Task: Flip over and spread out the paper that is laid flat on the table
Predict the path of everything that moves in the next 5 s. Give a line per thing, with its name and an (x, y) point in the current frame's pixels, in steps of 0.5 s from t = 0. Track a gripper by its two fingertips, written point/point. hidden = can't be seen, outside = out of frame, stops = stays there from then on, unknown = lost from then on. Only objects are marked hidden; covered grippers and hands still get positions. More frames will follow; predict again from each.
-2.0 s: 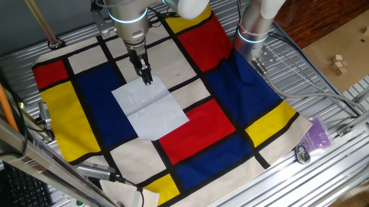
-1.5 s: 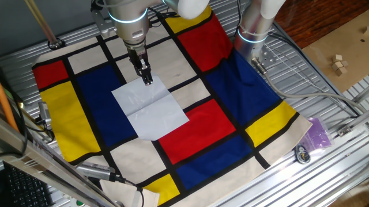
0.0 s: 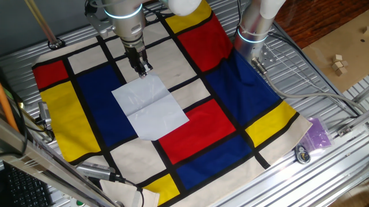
black two-finger gripper: (143, 78)/(150, 74) (143, 78)/(150, 74) (143, 78)/(150, 74) (143, 78)/(150, 74) (143, 78)/(150, 74) (143, 78)/(150, 74) (144, 78)/(152, 74) (136, 91)/(144, 87) (129, 108)/(137, 104) stops

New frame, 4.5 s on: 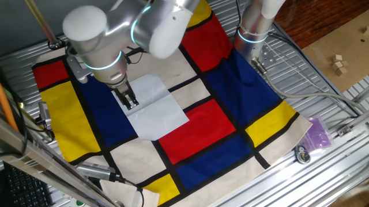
black two-finger gripper: (130, 109)/(138, 105) (129, 108)/(137, 105) (129, 109)/(136, 106) (131, 127)/(138, 124) (136, 140)/(143, 137) (140, 143)/(147, 140) (142, 145)/(150, 142) (144, 146)/(151, 143) (145, 146)/(151, 143) (145, 145)/(150, 142) (142, 140)/(147, 138)

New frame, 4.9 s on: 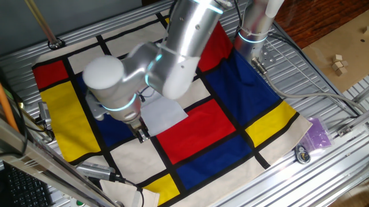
white sheet of paper: (149, 105) (146, 105) (144, 107) (147, 110) (149, 108) (152, 105) (154, 104) (156, 106) (152, 106) (146, 106) (143, 105)
black two-finger gripper: (142, 142)/(147, 140) (143, 134)/(147, 132) (144, 128)/(149, 126) (150, 115)/(154, 113) (146, 102)/(150, 100) (144, 102)/(148, 99) (140, 101)/(144, 98) (135, 100)/(139, 97) (125, 98)/(128, 95) (115, 96)/(119, 92) (114, 92)/(117, 87)

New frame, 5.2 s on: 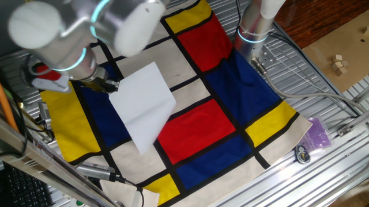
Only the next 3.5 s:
white sheet of paper: (142, 105) (133, 106) (129, 106) (124, 106) stops
black two-finger gripper: (115, 91)/(118, 85) (114, 92)/(117, 83) (114, 93)/(117, 84) (115, 94)/(118, 84) (115, 96)/(119, 86) (115, 98)/(120, 89) (128, 109)/(135, 100) (146, 121)/(153, 113)

